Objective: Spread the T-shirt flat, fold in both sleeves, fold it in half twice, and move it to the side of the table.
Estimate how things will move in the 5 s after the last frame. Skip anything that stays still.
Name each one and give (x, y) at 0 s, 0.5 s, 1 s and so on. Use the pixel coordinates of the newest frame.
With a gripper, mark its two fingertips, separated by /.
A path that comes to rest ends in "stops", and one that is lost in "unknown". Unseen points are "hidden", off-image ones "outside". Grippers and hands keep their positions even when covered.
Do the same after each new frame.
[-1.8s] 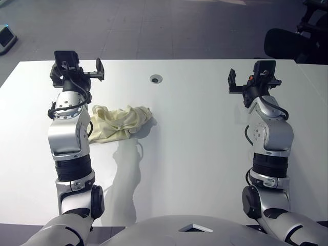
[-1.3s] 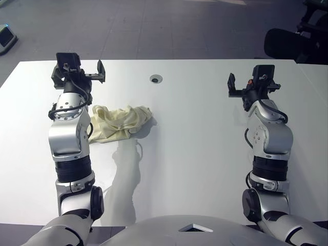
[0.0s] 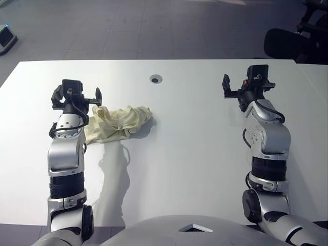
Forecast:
pale yellow T-shirt: (117, 124) (130, 128) (148, 135) (149, 134) (149, 134) (149, 134) (154, 134) (161, 133) (161, 133) (161, 133) (163, 129)
left gripper: (60, 86)/(98, 88) (102, 107)/(129, 116) (115, 101)/(145, 108) (98, 84)/(134, 87) (97, 82)/(133, 85) (96, 81)/(132, 82) (110, 78)/(140, 89) (133, 79)/(151, 102) (143, 97)/(154, 112) (154, 115)/(157, 122) (156, 107)/(157, 110)
right gripper: (225, 74)/(264, 72) (223, 75)/(262, 73) (203, 90)/(231, 82) (173, 118)/(182, 100) (171, 127)/(177, 114) (169, 137)/(172, 127) (181, 134)/(182, 128) (198, 126)/(198, 122) (197, 124)/(197, 120) (196, 123)/(197, 119) (196, 116)/(198, 111)

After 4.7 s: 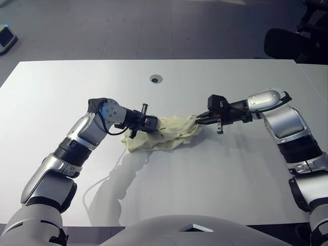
pale yellow T-shirt: (161, 133) (164, 127) (182, 78) (181, 53) (179, 71) (177, 109) (180, 127) (182, 132) (182, 133) (182, 131) (182, 135)
left gripper: (158, 122)/(158, 126) (155, 97)/(156, 100) (141, 36)/(142, 38) (138, 22)/(140, 25) (143, 70)/(144, 73) (147, 139)/(148, 141) (151, 161)/(152, 167) (129, 127)/(139, 141) (120, 106)/(136, 127) (114, 111)/(130, 134) (103, 119)/(120, 143)
right gripper: (195, 122)/(196, 118) (197, 111)/(199, 107) (213, 45)/(215, 43) (219, 28)/(221, 26) (213, 70)/(215, 67) (205, 133)/(207, 130) (207, 162)/(208, 156) (216, 144)/(222, 132) (221, 129)/(236, 112) (230, 133)/(247, 114) (241, 145)/(256, 123)

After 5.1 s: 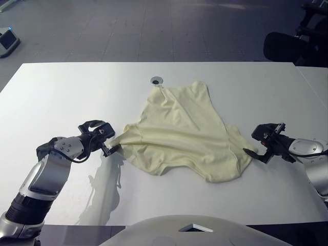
pale yellow T-shirt: (182, 137) (183, 157) (187, 158) (187, 158) (186, 157) (186, 157) (185, 155) (185, 152) (184, 149) (182, 145) (181, 144)
left gripper: (103, 122)/(120, 146) (98, 143)/(116, 168) (116, 80)/(140, 100) (147, 78)/(168, 92) (138, 80)/(160, 95) (135, 86)/(156, 101) (125, 85)/(146, 96) (126, 84)/(147, 97) (130, 82)/(150, 99) (117, 66)/(143, 80) (94, 89)/(125, 93)
right gripper: (243, 149)/(258, 127) (250, 170)/(263, 145) (216, 100)/(239, 83) (195, 93)/(215, 79) (197, 97)/(215, 83) (197, 98)/(216, 84) (206, 96)/(226, 82) (215, 77)/(240, 65) (224, 54)/(256, 44) (218, 57)/(252, 48) (223, 89)/(258, 84)

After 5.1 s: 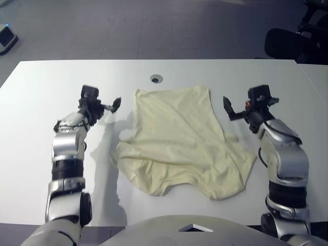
pale yellow T-shirt: (181, 144) (181, 144) (181, 144) (181, 144) (183, 142) (184, 140) (184, 140) (182, 136) (179, 132) stops
left gripper: (89, 95)/(120, 98) (118, 117)/(136, 134) (146, 139)/(151, 170) (147, 153)/(144, 185) (146, 156)/(140, 187) (145, 151)/(143, 183) (145, 120)/(150, 149) (145, 93)/(151, 119) (132, 76)/(144, 101) (105, 109)/(124, 119) (99, 137)/(115, 136)
right gripper: (224, 96)/(260, 93) (211, 104)/(237, 92) (198, 111)/(215, 91) (196, 120)/(211, 99) (200, 117)/(214, 97) (205, 114)/(221, 95) (199, 119)/(217, 99) (195, 122)/(212, 98) (197, 118)/(216, 94) (207, 113)/(233, 100) (208, 110)/(237, 103)

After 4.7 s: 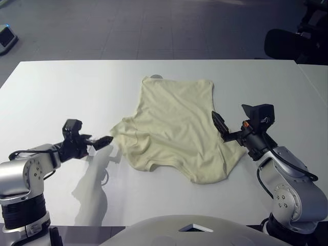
pale yellow T-shirt: (177, 131) (177, 131) (177, 131) (177, 131) (174, 131) (174, 131) (177, 131) (181, 131) (181, 131) (181, 131) (184, 132)
left gripper: (92, 136)/(113, 137) (103, 138)/(116, 135) (112, 139)/(119, 135) (114, 142)/(116, 138) (104, 137)/(106, 133) (107, 130)/(109, 126) (127, 130)/(133, 126) (138, 133)/(149, 128) (106, 137)/(122, 133) (108, 135)/(129, 131) (109, 136)/(131, 132)
right gripper: (212, 111)/(242, 105) (205, 109)/(234, 102) (201, 108)/(228, 100) (206, 125)/(233, 119) (212, 147)/(235, 138) (219, 139)/(243, 132) (220, 132)/(245, 127) (221, 133)/(246, 130) (223, 151)/(243, 157) (224, 149)/(234, 155) (235, 149)/(240, 154)

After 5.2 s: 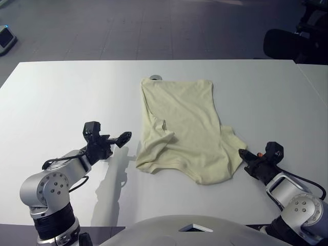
pale yellow T-shirt: (185, 133) (181, 131) (178, 130) stops
left gripper: (110, 136)/(132, 133) (113, 137)/(134, 134) (117, 135)/(138, 132) (120, 134)/(141, 133) (115, 129)/(139, 137) (122, 129)/(138, 145) (133, 131)/(138, 154) (143, 133)/(138, 162) (148, 150)/(142, 166) (148, 162)/(144, 168) (148, 166)/(146, 169)
right gripper: (239, 150)/(242, 154) (211, 134)/(214, 138) (193, 132)/(195, 137) (185, 128)/(194, 135) (197, 143)/(212, 134) (206, 154)/(217, 136) (213, 163)/(219, 140) (219, 171)/(220, 143) (206, 175)/(204, 151) (201, 175)/(199, 163) (200, 173)/(198, 171)

